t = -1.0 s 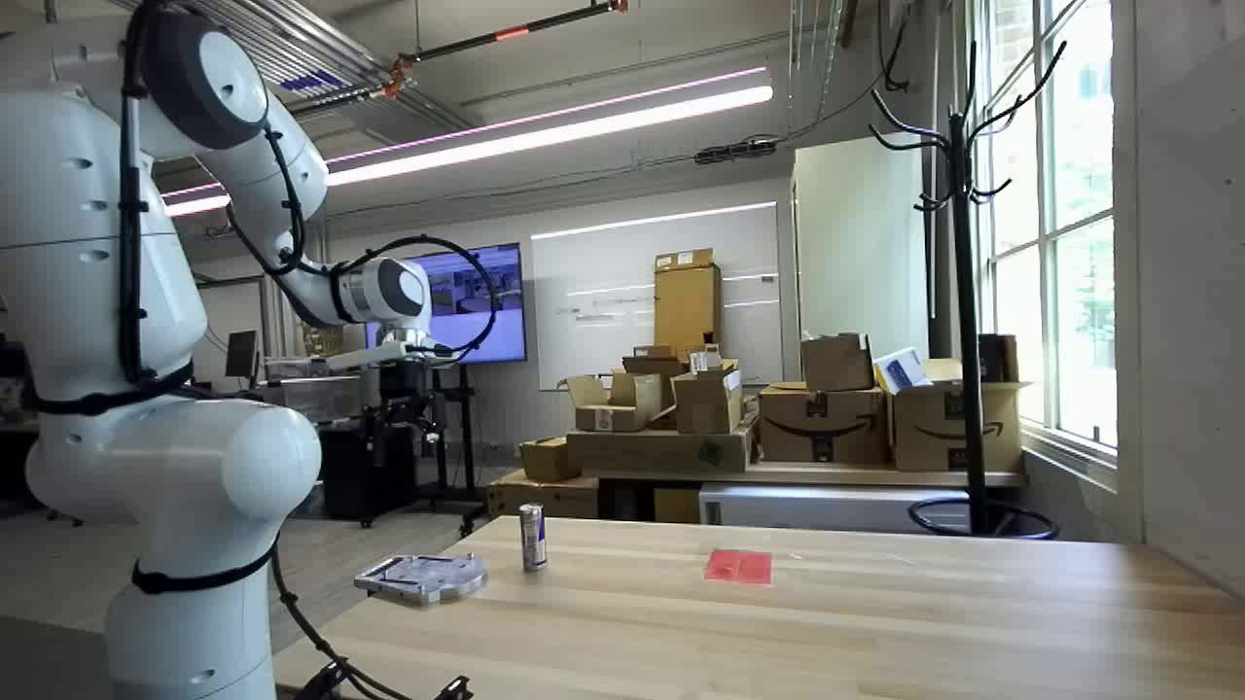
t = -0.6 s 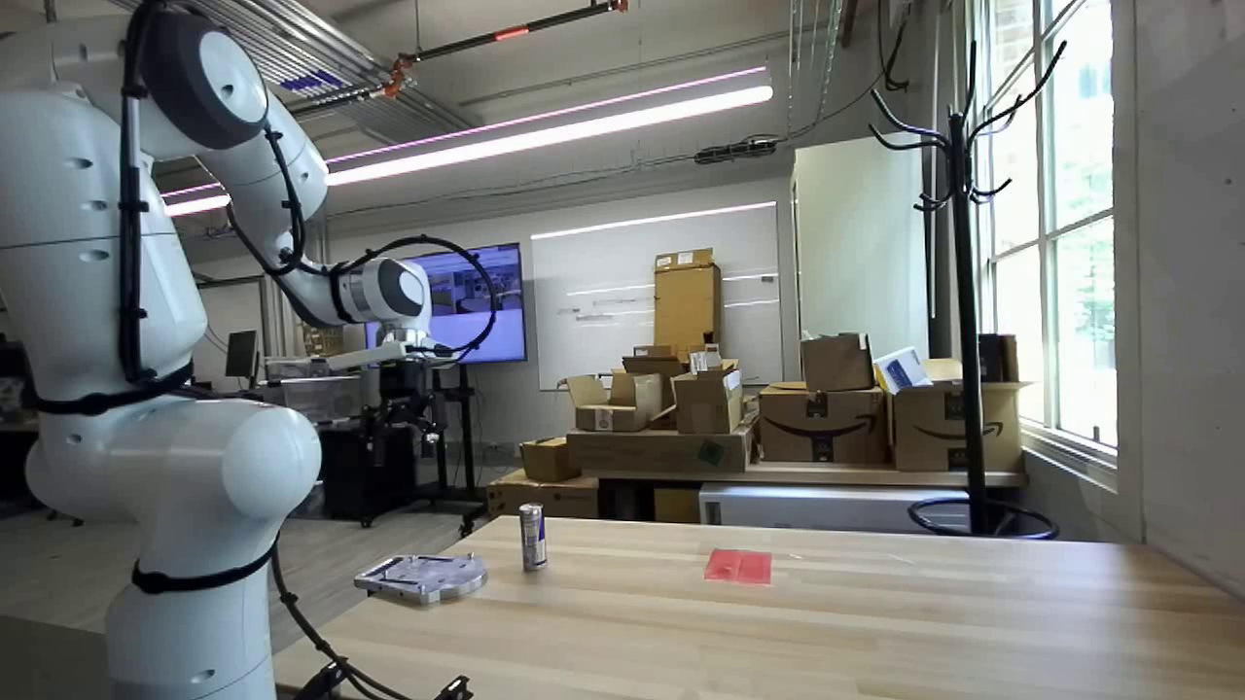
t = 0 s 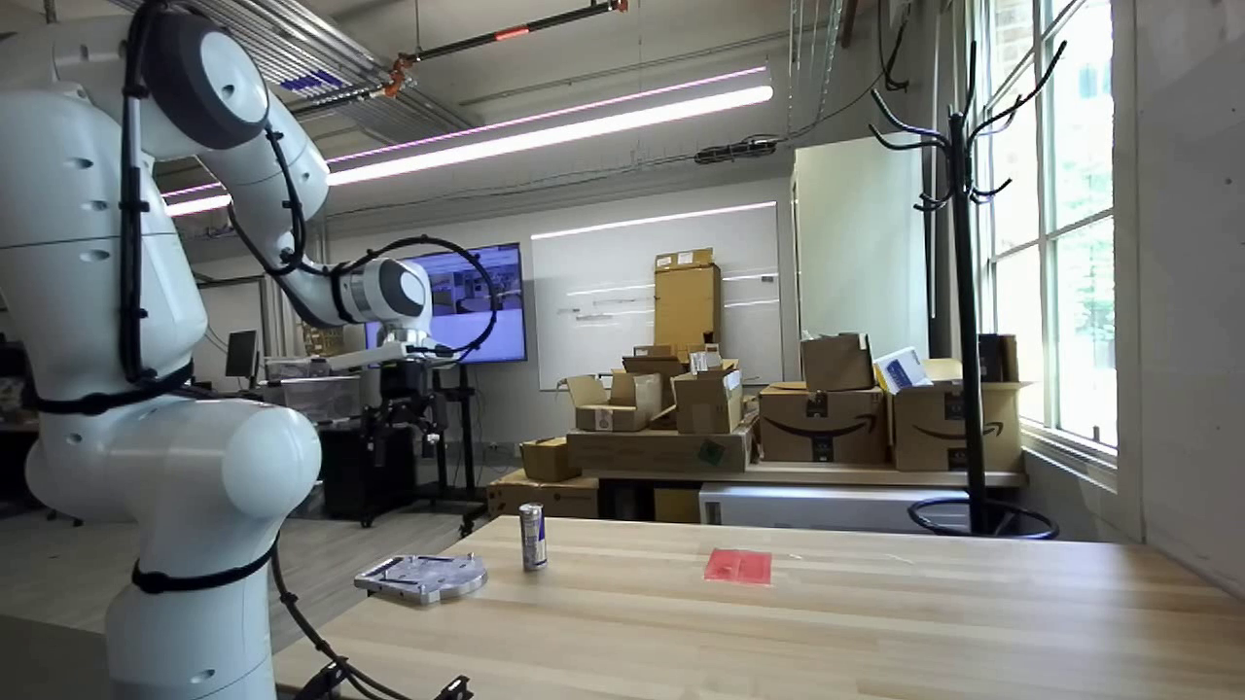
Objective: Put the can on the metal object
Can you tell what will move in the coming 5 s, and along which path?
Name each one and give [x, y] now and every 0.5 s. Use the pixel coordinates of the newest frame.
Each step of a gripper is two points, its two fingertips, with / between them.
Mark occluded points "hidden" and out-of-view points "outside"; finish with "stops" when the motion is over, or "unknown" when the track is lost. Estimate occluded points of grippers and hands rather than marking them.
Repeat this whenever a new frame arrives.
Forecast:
silver and blue drink can: [533, 537] [533, 537] [533, 537] [533, 537] [533, 537] [533, 537] [533, 537] [533, 537] [535, 537] [531, 532] [515, 516]
gripper: [428, 459]/[381, 465] [452, 460]/[408, 466] [486, 479]/[445, 483] [507, 479]/[468, 483] [526, 490]/[488, 495] [542, 498]/[505, 502] [549, 503]/[513, 508] [552, 508]/[515, 513] [552, 515]/[515, 520] [546, 521]/[522, 524] [542, 513]/[519, 516]

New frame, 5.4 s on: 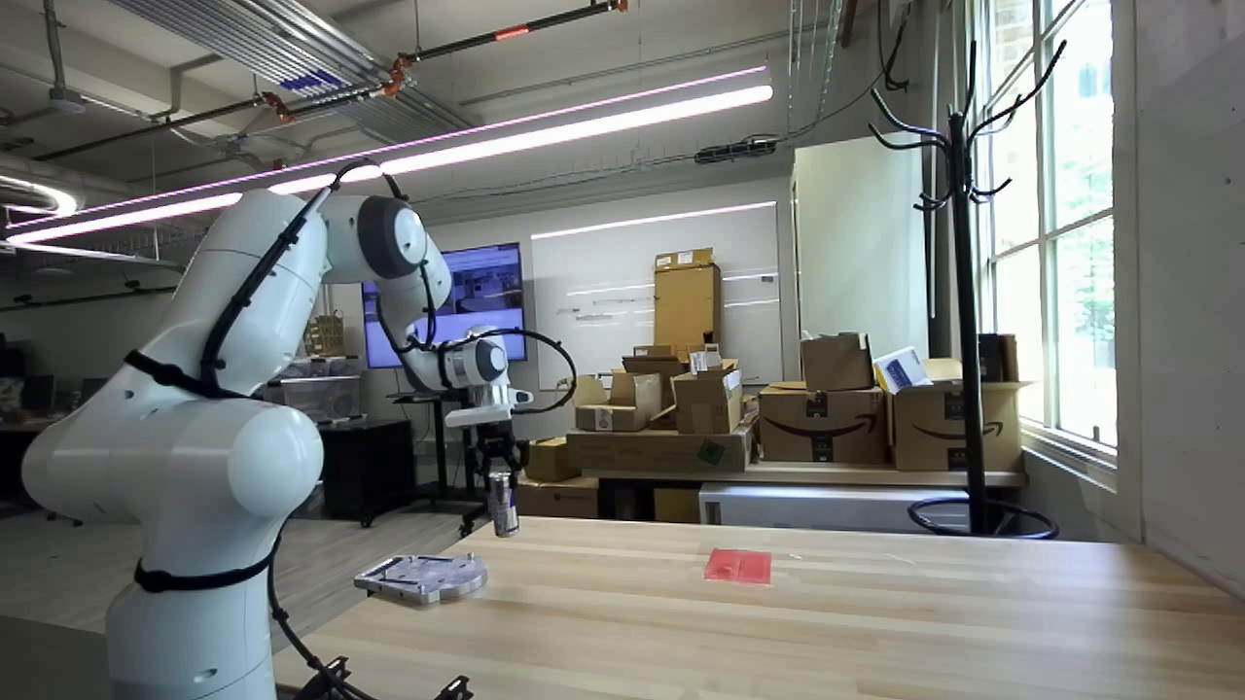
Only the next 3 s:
silver and blue drink can: [502, 504] [445, 524] [411, 538] stops
gripper: [516, 489]/[492, 492] [448, 506]/[422, 509] [423, 519]/[396, 523] [429, 523]/[403, 527] [433, 523]/[406, 527] [444, 514]/[402, 520] [434, 481]/[392, 487]

